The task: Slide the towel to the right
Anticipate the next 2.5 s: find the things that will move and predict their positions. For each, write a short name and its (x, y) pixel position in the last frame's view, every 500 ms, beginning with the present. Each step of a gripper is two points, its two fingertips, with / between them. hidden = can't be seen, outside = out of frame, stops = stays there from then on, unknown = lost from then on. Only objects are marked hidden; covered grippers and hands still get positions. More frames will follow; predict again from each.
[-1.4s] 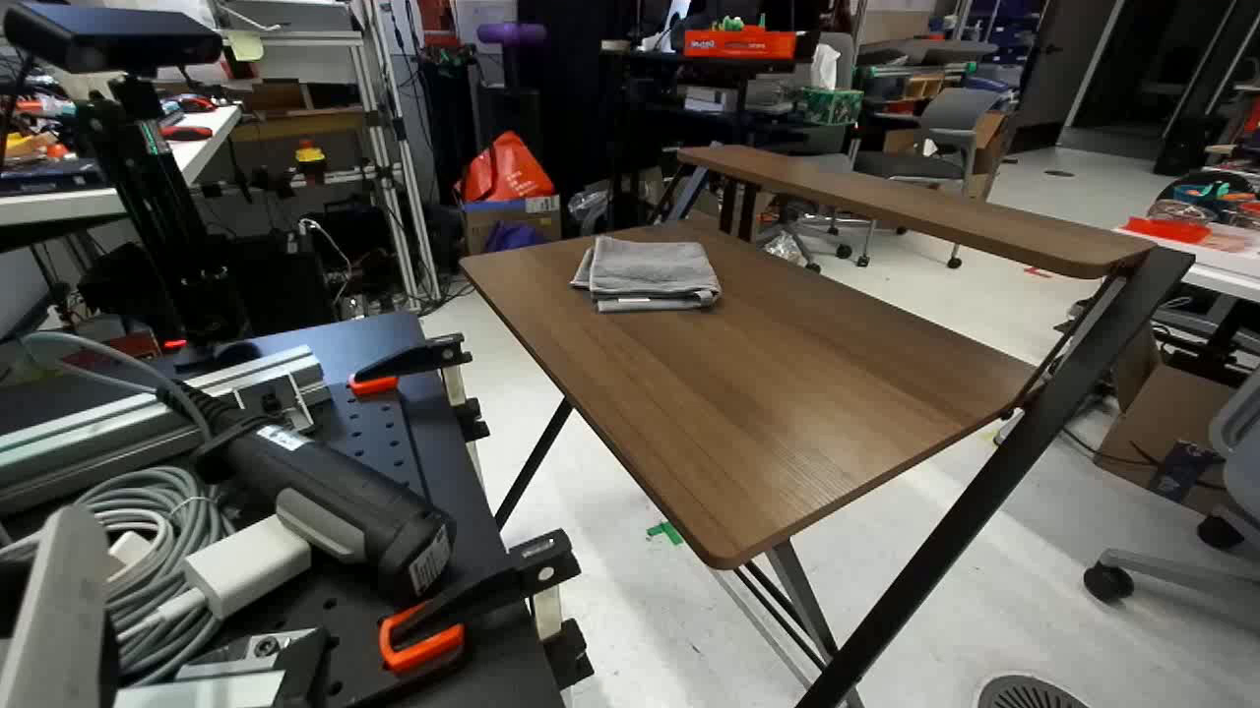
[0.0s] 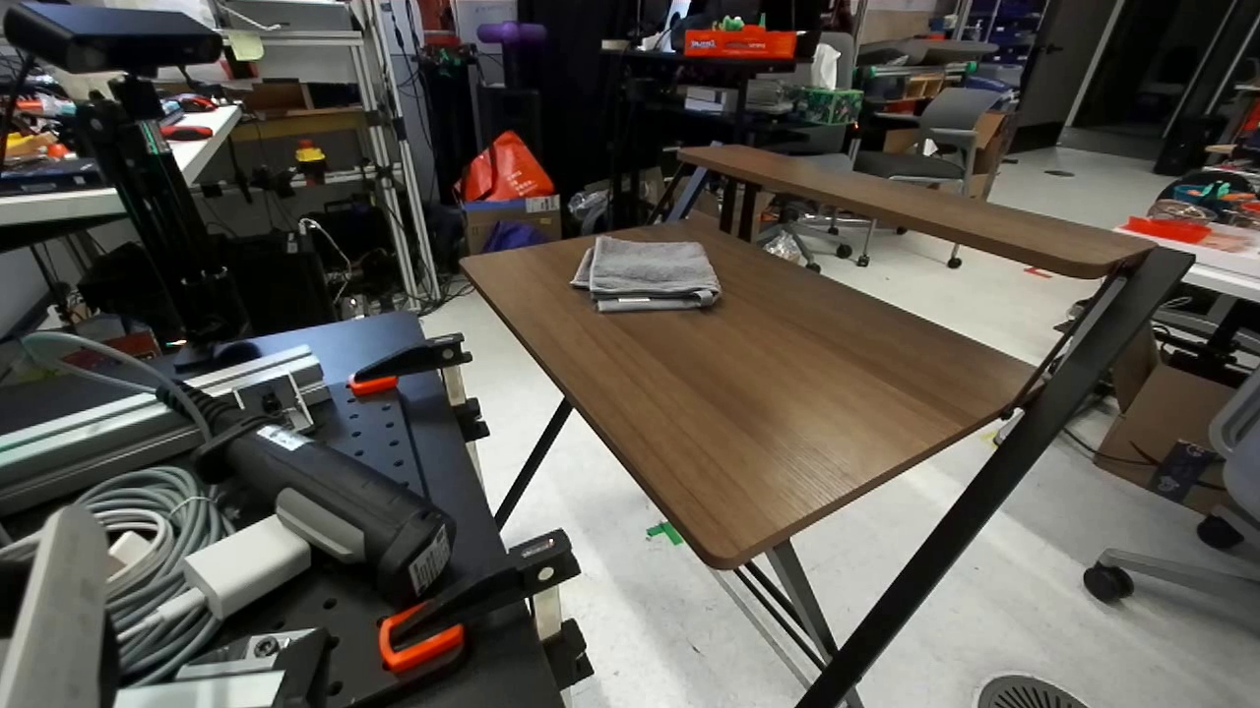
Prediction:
folded gray towel: (648, 273) (648, 273) (648, 273) (648, 273) (651, 274) (677, 285)
black robot gripper: outside outside outside (642, 262)/(630, 233) (663, 291)/(650, 260) (697, 317)/(683, 284)

